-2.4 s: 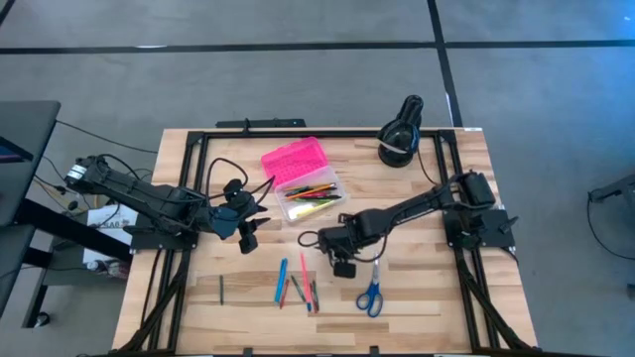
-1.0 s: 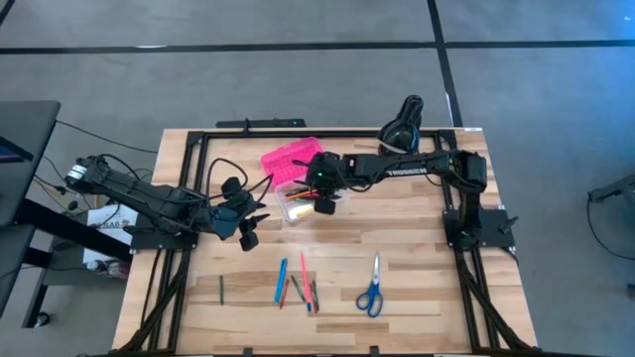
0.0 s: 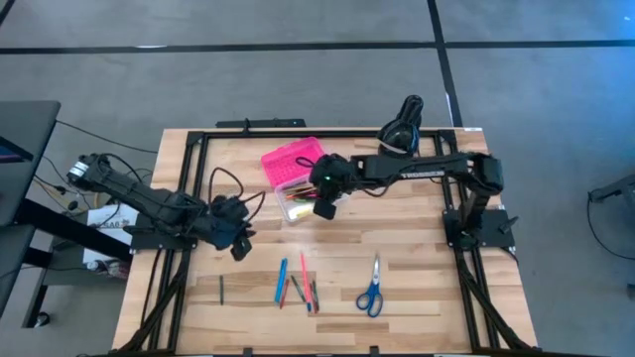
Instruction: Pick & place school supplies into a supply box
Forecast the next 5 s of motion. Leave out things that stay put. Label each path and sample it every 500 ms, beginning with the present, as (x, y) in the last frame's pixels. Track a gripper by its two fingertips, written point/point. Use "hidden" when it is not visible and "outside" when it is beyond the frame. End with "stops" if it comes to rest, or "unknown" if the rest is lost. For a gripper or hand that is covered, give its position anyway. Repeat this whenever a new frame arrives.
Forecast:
robot's left gripper: (252, 227)/(255, 233) (232, 261)/(238, 264) (226, 288)/(233, 290) (219, 286)/(225, 288) (216, 280)/(223, 283) (219, 285)/(225, 287) (221, 287)/(225, 289) (225, 287)/(226, 287) (230, 281)/(231, 282) (232, 276)/(233, 278) (246, 259)/(247, 260)
robot's right gripper: (314, 192)/(316, 187) (321, 196)/(322, 192) (326, 195)/(327, 190) (327, 195)/(328, 190) (327, 196)/(328, 190) (327, 196)/(328, 191) (329, 196)/(330, 191) (329, 196)/(330, 191) (328, 196)/(329, 191) (328, 200)/(328, 195) (325, 207)/(326, 202)

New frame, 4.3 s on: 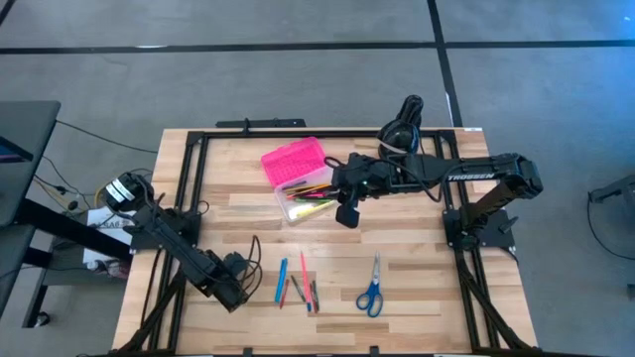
robot's left gripper: (232, 277)/(233, 278) (239, 268)/(240, 269) (260, 235)/(261, 236) (289, 201)/(289, 202) (293, 179)/(293, 180) (298, 185)/(298, 186) (297, 182)/(298, 186) (297, 195)/(298, 202) (284, 207)/(284, 216) (271, 224)/(272, 233) (264, 241)/(266, 249)
robot's right gripper: (328, 196)/(329, 191) (326, 205)/(327, 200) (322, 213)/(323, 208) (323, 227)/(324, 222) (324, 228)/(325, 223) (323, 228)/(324, 223) (322, 231)/(324, 227) (335, 238)/(337, 234) (313, 257)/(316, 253) (311, 280)/(314, 277) (320, 287)/(324, 284)

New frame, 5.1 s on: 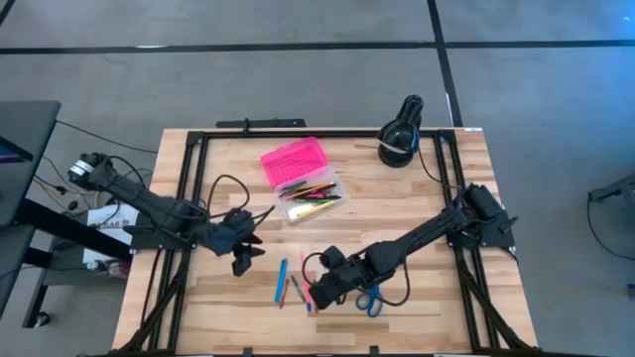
robot's left gripper: (263, 243)/(265, 252) (258, 250)/(259, 259) (255, 251)/(257, 261) (255, 249)/(256, 259) (255, 248)/(256, 258) (255, 249)/(256, 258) (254, 248)/(255, 258) stops
robot's right gripper: (320, 286)/(323, 283) (315, 288)/(318, 285) (311, 297)/(316, 293) (317, 293)/(325, 288) stops

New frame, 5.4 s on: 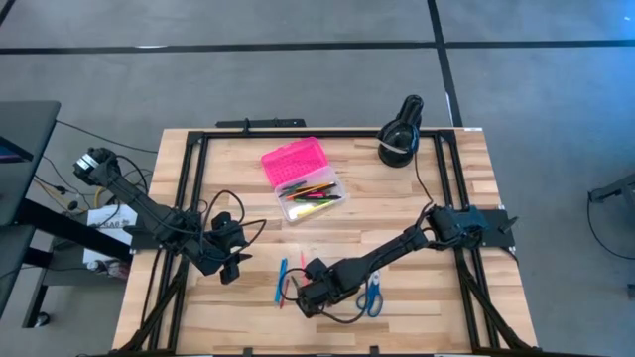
robot's right gripper: (317, 294)/(321, 290) (322, 292)/(326, 289) (322, 292)/(326, 288) (319, 295)/(323, 291) (323, 294)/(326, 290) (335, 285)/(339, 282) (328, 279)/(332, 275) (330, 280)/(334, 276) (338, 286)/(342, 282) (339, 279)/(339, 278) (338, 277)/(339, 276)

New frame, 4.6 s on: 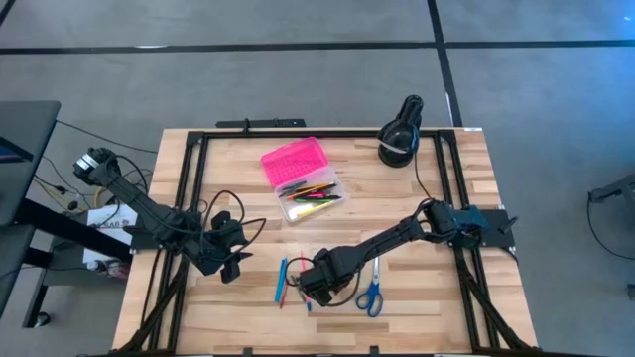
robot's left gripper: (251, 244)/(252, 254) (251, 242)/(253, 252) (252, 239)/(254, 249) (252, 238)/(254, 248) (255, 234)/(259, 242) (256, 233)/(260, 241) (257, 240)/(260, 249) (246, 251)/(248, 260) (251, 256)/(254, 265) (259, 261)/(261, 269) (269, 273)/(272, 281)
robot's right gripper: (339, 278)/(339, 277) (339, 273)/(339, 273) (326, 247)/(327, 247) (314, 196)/(314, 196) (318, 179)/(318, 177) (317, 180)/(318, 177) (307, 213)/(308, 210) (303, 230)/(304, 227) (308, 212)/(309, 209) (320, 226)/(321, 222) (335, 268)/(335, 264)

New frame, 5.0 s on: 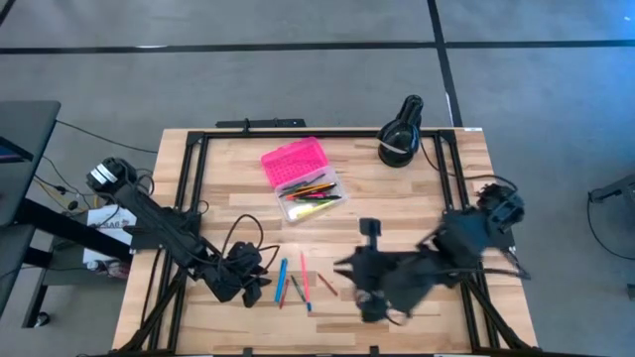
red crayon: (284, 294) (284, 294) (284, 294) (284, 294) (284, 294) (278, 293) (270, 291) (265, 291) (270, 291) stops
blue marker: (281, 280) (281, 280) (281, 280) (281, 280) (282, 277) (275, 275) (267, 274) (261, 273) hidden hidden hidden
robot's left gripper: (269, 273)/(272, 281) (271, 268)/(275, 275) (277, 275)/(282, 280) (278, 271)/(284, 277) (278, 272)/(284, 278) (270, 264)/(275, 271) (256, 263)/(261, 271) (256, 265)/(257, 267) (262, 250)/(263, 253) (292, 215)/(293, 218) (302, 182)/(303, 185)
robot's right gripper: (335, 268)/(335, 264) (363, 270)/(363, 266) (366, 274)/(366, 269) (367, 269)/(367, 264) (367, 266)/(367, 262) (367, 265)/(367, 261) (367, 266)/(367, 262) (367, 264)/(367, 260) (365, 260)/(365, 256) (364, 259)/(364, 255) (361, 254)/(362, 250)

